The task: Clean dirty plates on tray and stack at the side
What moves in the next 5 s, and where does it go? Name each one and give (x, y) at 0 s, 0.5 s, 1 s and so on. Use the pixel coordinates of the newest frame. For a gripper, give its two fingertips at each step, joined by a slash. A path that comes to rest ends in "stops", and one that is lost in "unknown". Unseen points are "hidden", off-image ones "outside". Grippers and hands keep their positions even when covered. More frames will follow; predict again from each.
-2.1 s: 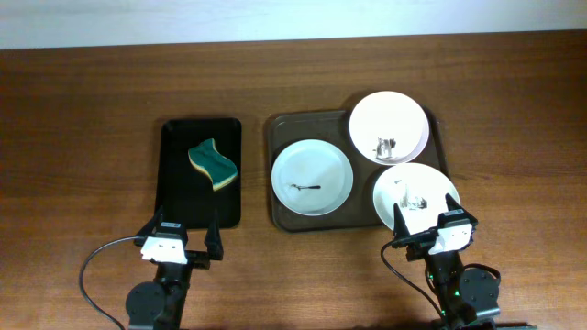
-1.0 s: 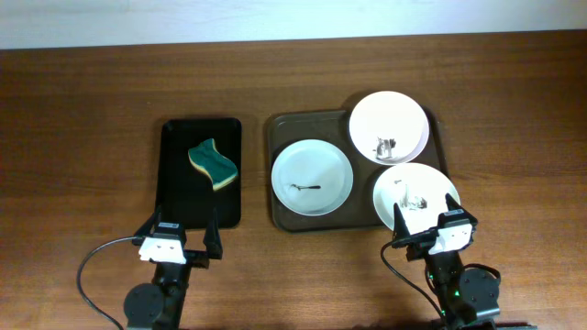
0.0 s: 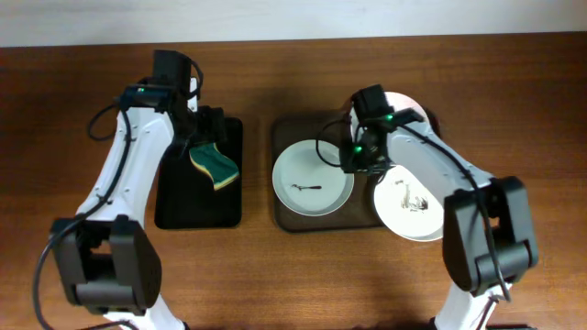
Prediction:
green and yellow sponge: (213, 164) (214, 166) (217, 160) (226, 133) (286, 154) (296, 158) (303, 162) (281, 131) (249, 77) (258, 86) (272, 95)
pale blue plate: (312, 177) (308, 164) (309, 164) (309, 166) (314, 167) (314, 165) (314, 165) (315, 168) (322, 162) (369, 144) (476, 154)
robot's left gripper: (178, 140)/(219, 133) (200, 163)/(221, 156) (210, 170)/(219, 166) (223, 128)/(223, 128) (286, 153)/(286, 153) (324, 175)/(324, 175) (325, 159)/(325, 159) (299, 155)/(299, 155) (251, 82)/(251, 82) (256, 83)/(256, 83) (272, 98)/(272, 98)
robot's right gripper: (344, 164)/(356, 164) (343, 165)/(346, 165) (339, 165)/(348, 165) (347, 173)/(347, 173) (350, 176)/(350, 176) (351, 175)/(351, 175) (352, 174)/(352, 174) (350, 176)/(350, 176) (370, 175)/(370, 175) (378, 158)/(378, 158) (536, 188)/(536, 188)

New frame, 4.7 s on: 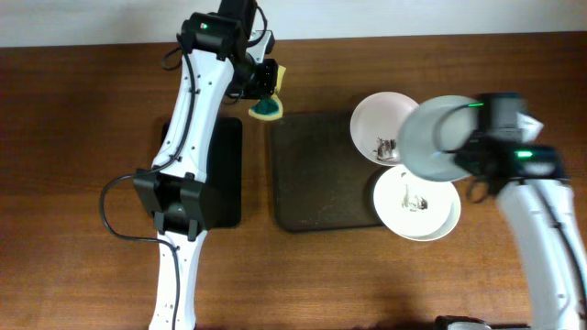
green and yellow sponge: (269, 95) (274, 95) (276, 88) (275, 91) (275, 92) (271, 104) (299, 155) (301, 156) (297, 150) (273, 114) (249, 78)
pale blue plate: (442, 138) (498, 164) stops
white plate: (416, 202) (416, 202) (416, 202) (415, 209) (357, 198) (318, 190) (323, 173) (322, 172) (324, 169) (335, 159) (347, 149)
robot's left gripper: (268, 94)/(268, 94) (274, 93)/(274, 93) (276, 86)/(276, 86) (275, 88)/(275, 88) (275, 90)/(275, 90) (272, 102)/(272, 102) (301, 151)/(301, 151) (347, 180)/(347, 180) (311, 157)/(311, 157) (252, 75)/(252, 75) (247, 77)/(247, 77)
robot's right gripper: (483, 160)/(483, 160) (511, 190)/(529, 211) (439, 213)/(457, 219) (442, 231)/(453, 238) (366, 164)/(366, 164) (352, 193)/(365, 196) (360, 182)/(360, 182) (364, 182)/(364, 182) (360, 186)/(360, 186) (369, 184)/(369, 185) (376, 151)/(376, 151)

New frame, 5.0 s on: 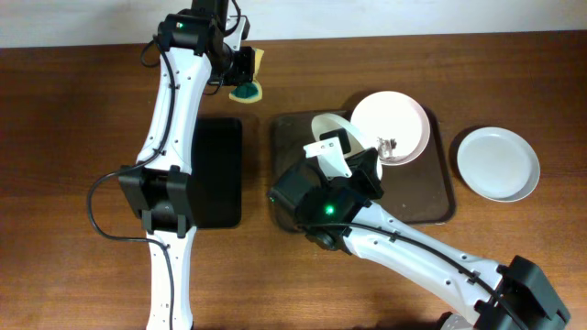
green and yellow sponge: (249, 78) (250, 79) (252, 81) (252, 81) (252, 81) (275, 88) (307, 98) (347, 142) (370, 138) (354, 150) (333, 130)
white plate: (347, 149) (422, 156) (498, 162) stops
pale pink plate: (389, 127) (389, 127) (389, 127) (379, 159) (375, 174) (373, 162) (372, 151) (375, 153) (375, 152) (367, 159) (367, 161)
robot's left gripper: (247, 77)/(247, 77) (247, 80)/(247, 80) (252, 80)/(252, 80) (252, 80)/(252, 80) (252, 80)/(252, 80) (254, 83)/(254, 83) (306, 94)/(306, 94) (357, 145)/(357, 145) (380, 134)/(380, 134) (353, 163)/(353, 163) (354, 170)/(354, 170)
robot's right gripper: (376, 151)/(376, 151) (477, 161)/(477, 162) (520, 180)/(532, 192) (431, 151)/(431, 151) (394, 131)/(417, 127) (402, 170)/(403, 170) (409, 157)/(410, 157) (413, 162)/(413, 162) (413, 166)/(413, 166) (404, 167)/(404, 167) (405, 166)/(405, 167)

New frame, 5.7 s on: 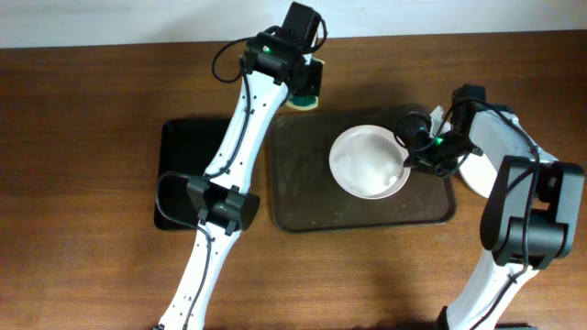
green and yellow sponge: (305, 88) (300, 94) (295, 100) (279, 83) (259, 73) (238, 107) (216, 141) (205, 162) stops
pale pink plate: (370, 161) (379, 148) (388, 134) (459, 138) (525, 147) (515, 153) (504, 159) (498, 162) stops
robot's left gripper: (305, 84)/(305, 84) (297, 94)/(297, 94) (296, 95)/(296, 95) (293, 82)/(293, 82) (252, 59)/(252, 59) (246, 53)/(246, 53) (194, 115)/(194, 115) (177, 138)/(222, 134) (171, 112)/(218, 106) stops
robot's right gripper: (405, 165)/(409, 166) (411, 164)/(411, 164) (417, 137)/(417, 137) (478, 156)/(478, 156) (569, 177)/(570, 178) (538, 179)/(544, 186) (488, 165)/(519, 188) (495, 137)/(533, 160) (488, 151)/(550, 164) (439, 130)/(497, 125) (411, 198)/(461, 192)

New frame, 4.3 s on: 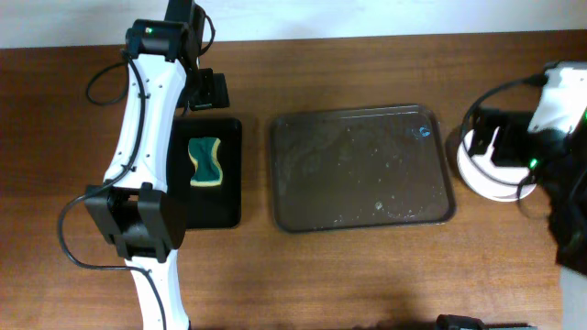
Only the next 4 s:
robot's left gripper: (171, 112)/(218, 106) (171, 113)/(218, 106) (171, 112)/(218, 106) (149, 47)/(203, 40) (122, 158)/(179, 156) (146, 210)/(197, 209) stops
robot's right gripper: (477, 111)/(540, 113) (416, 186)/(467, 180) (409, 202)/(458, 196) stops

